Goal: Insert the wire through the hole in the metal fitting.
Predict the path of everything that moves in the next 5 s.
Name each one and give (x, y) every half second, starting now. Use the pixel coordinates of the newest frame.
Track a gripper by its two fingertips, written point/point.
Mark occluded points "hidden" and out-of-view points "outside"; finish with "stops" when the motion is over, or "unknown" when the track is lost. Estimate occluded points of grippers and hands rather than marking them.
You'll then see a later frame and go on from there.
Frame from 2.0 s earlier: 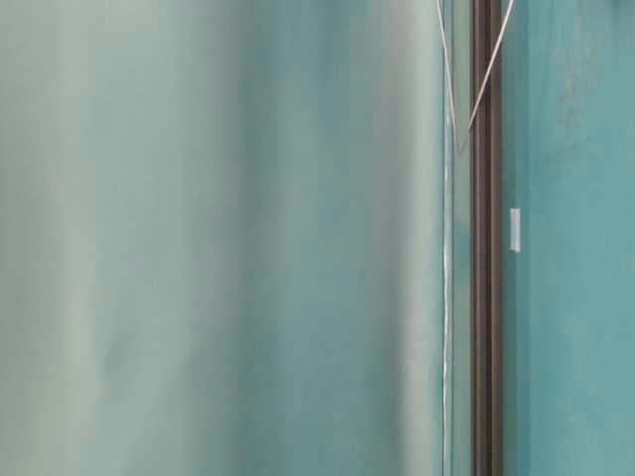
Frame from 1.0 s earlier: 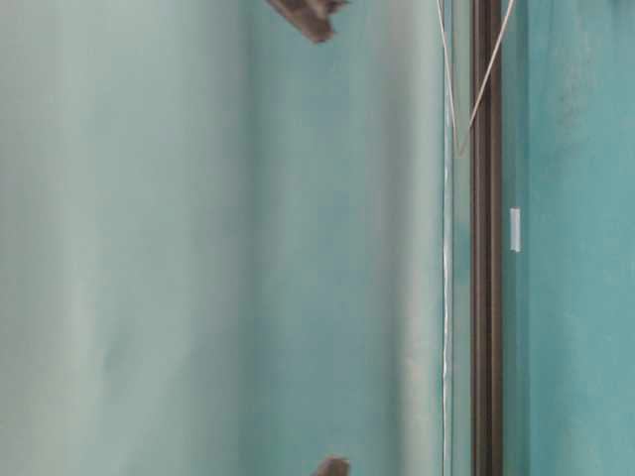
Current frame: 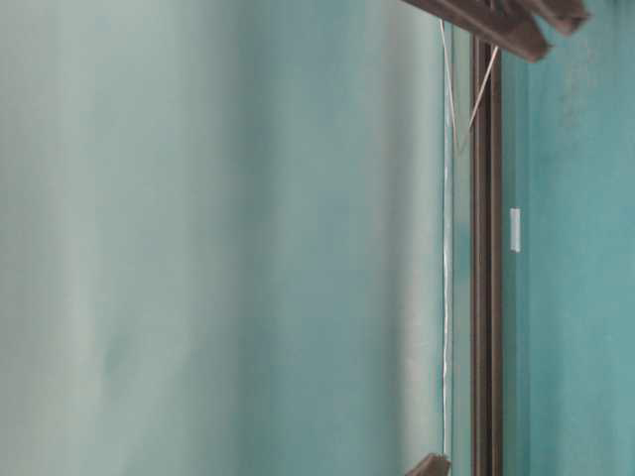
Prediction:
thin white wire: (472, 71) (472, 71) (472, 71) (472, 71) (472, 71) (472, 71) (536, 100) (478, 84) (481, 74) (488, 64) (549, 63)
right gripper: (540, 54)/(577, 23) (597, 69)/(618, 47) outside outside outside outside (527, 65)/(538, 54) (462, 42)/(475, 31) outside outside outside

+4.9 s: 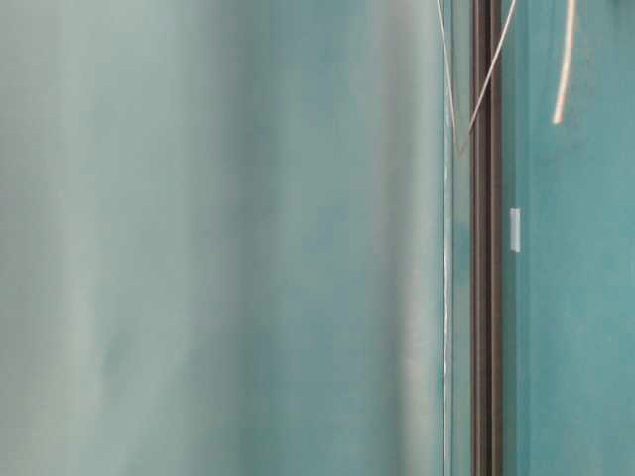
thin white wire: (564, 61) (476, 71) stops

